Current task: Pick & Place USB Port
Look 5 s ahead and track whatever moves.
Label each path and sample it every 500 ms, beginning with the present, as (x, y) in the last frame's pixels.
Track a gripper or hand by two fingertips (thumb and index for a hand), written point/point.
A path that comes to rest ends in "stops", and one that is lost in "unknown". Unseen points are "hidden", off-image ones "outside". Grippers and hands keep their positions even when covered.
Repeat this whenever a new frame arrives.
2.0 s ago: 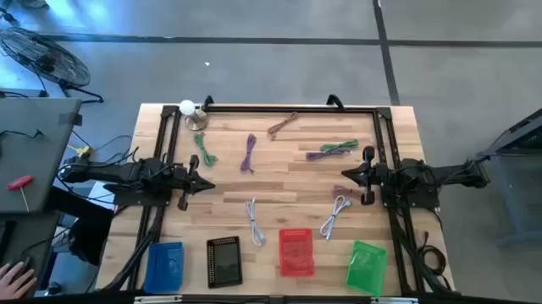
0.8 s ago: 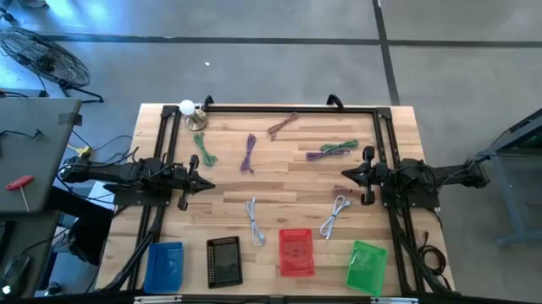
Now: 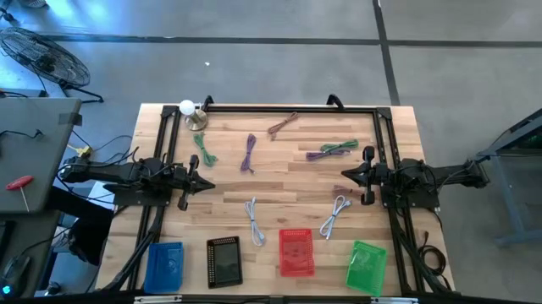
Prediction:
robot's left gripper: (215, 188)/(215, 188) (215, 187)/(215, 187) (216, 183)/(216, 183) (216, 176)/(216, 182) (216, 173)/(216, 180) (216, 173)/(216, 180) (216, 171)/(216, 179) stops
robot's right gripper: (341, 173)/(341, 173) (341, 173)/(341, 173) (345, 163)/(345, 163) (342, 152)/(343, 151) (330, 153)/(333, 141) (325, 147)/(327, 135) (315, 154)/(316, 143) (317, 158)/(317, 148) (316, 161)/(316, 151) (315, 161)/(315, 155) (315, 158)/(315, 158)

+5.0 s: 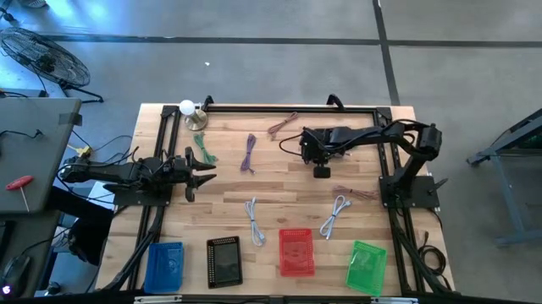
purple bundled cable: (327, 155) (300, 167) (288, 178) (286, 181) (285, 183) (283, 184) (282, 184) (280, 186) (274, 186) (265, 179) (239, 202)
robot's left gripper: (216, 168)/(216, 176) (212, 165)/(211, 173) (218, 171)/(217, 179) (251, 174)/(251, 182) (274, 182)/(274, 191) (277, 181)/(276, 189) (278, 180)/(276, 188) (284, 183)/(283, 191) (285, 185)/(284, 187) (280, 181)/(280, 182) (246, 204)/(245, 204)
robot's right gripper: (314, 158)/(314, 158) (288, 170)/(288, 169) (278, 181)/(278, 181) (276, 184)/(276, 183) (275, 186)/(275, 186) (274, 186)/(274, 185) (274, 185)/(274, 185) (274, 185)/(273, 184) (274, 184)/(273, 181) (290, 171)/(291, 162) (297, 168)/(298, 160)

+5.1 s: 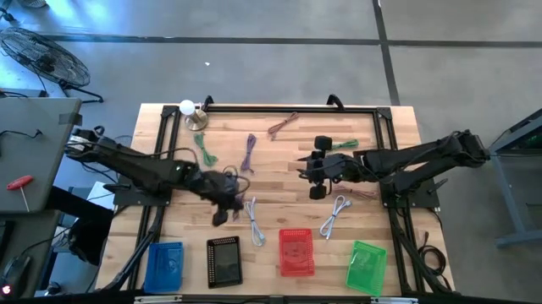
purple bundled cable: (235, 205) (222, 225) (222, 238) (223, 245) (225, 250) (227, 256) stops
robot's left gripper: (244, 209)/(244, 209) (234, 229)/(234, 230) (233, 248)/(233, 248) (228, 255)/(228, 256) (225, 251)/(230, 256) (230, 224)/(235, 229) (200, 164)/(205, 171) (202, 152)/(201, 160) (207, 153)/(205, 160) stops
robot's right gripper: (296, 168)/(297, 160) (293, 175)/(293, 170) (294, 184)/(293, 179) (296, 196)/(295, 190) (296, 197)/(295, 192) (296, 196)/(295, 191) (295, 192)/(295, 186) (297, 191)/(296, 186) (298, 190)/(297, 185) (297, 185)/(296, 180) (297, 184)/(296, 179)

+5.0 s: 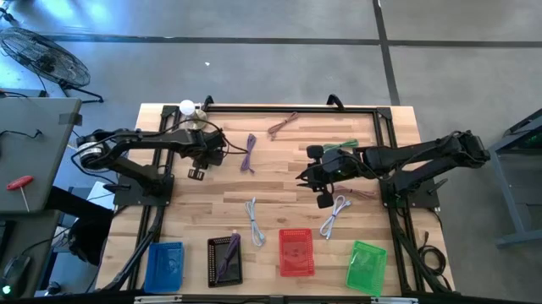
green bundled cable: hidden hidden hidden hidden hidden (258, 176) (267, 184) (268, 184) (268, 185) stops
robot's left gripper: (209, 157)/(207, 162) (210, 160)/(208, 164) (210, 160)/(210, 161) (217, 146)/(217, 146) (241, 138)/(241, 138) (260, 175)/(260, 175) (268, 183)/(268, 183) stops
robot's right gripper: (297, 184)/(296, 179) (297, 184)/(296, 179) (298, 186)/(296, 181) (297, 185)/(296, 180) (292, 186)/(291, 181) (284, 182)/(283, 174) (275, 194)/(272, 181) (274, 195)/(271, 184) (267, 198)/(265, 191) (269, 196)/(267, 192) (270, 194)/(270, 194)

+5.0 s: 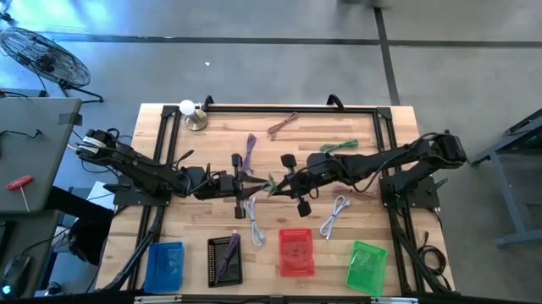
green bundled cable: (272, 186) (283, 180) (318, 180) (338, 213) (342, 253) (352, 259) (361, 263) (366, 263) (366, 264) hidden hidden
robot's left gripper: (269, 181)/(269, 185) (264, 164)/(267, 175) (259, 157)/(264, 167) (260, 163)/(264, 173) (265, 175)/(267, 186) (266, 183)/(267, 193) stops
robot's right gripper: (270, 194)/(270, 194) (283, 182)/(282, 181) (320, 189)/(320, 189) (338, 229)/(338, 228) (342, 270)/(342, 269) (361, 276)/(361, 276) (366, 269)/(367, 269) (367, 267)/(368, 267) (365, 269)/(370, 266) (370, 260)/(376, 256) (351, 229)/(355, 223)

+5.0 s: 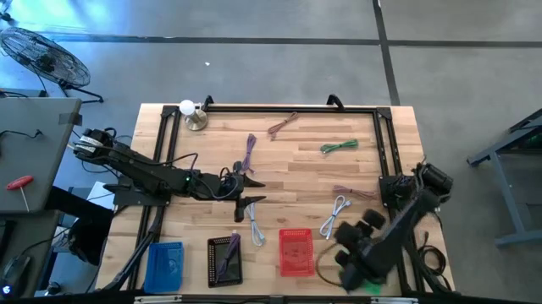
hand on the right: outside outside outside outside (303, 293)/(309, 290) (294, 286)/(301, 283) (298, 285)/(304, 282) (302, 285)/(307, 280) (300, 287)/(306, 284) (298, 288)/(305, 285) (294, 294)/(300, 290)
robot's left gripper: (266, 186)/(266, 197) (263, 186)/(264, 196) (260, 185)/(261, 195) (257, 179)/(259, 189) (252, 178)/(254, 188) (252, 179)/(253, 189) (249, 181)/(250, 191) (249, 182)/(250, 191) (249, 184)/(250, 193) (248, 184)/(250, 193) (237, 184)/(238, 193)
robot's right gripper: (351, 229)/(355, 223) (337, 179)/(341, 174) (329, 132)/(333, 127) (292, 125)/(293, 119) (279, 132)/(278, 127) (275, 131)/(274, 126) (283, 129)/(282, 124) (282, 132)/(282, 128) (280, 134)/(280, 131) (281, 136)/(281, 131) (279, 142)/(278, 135)

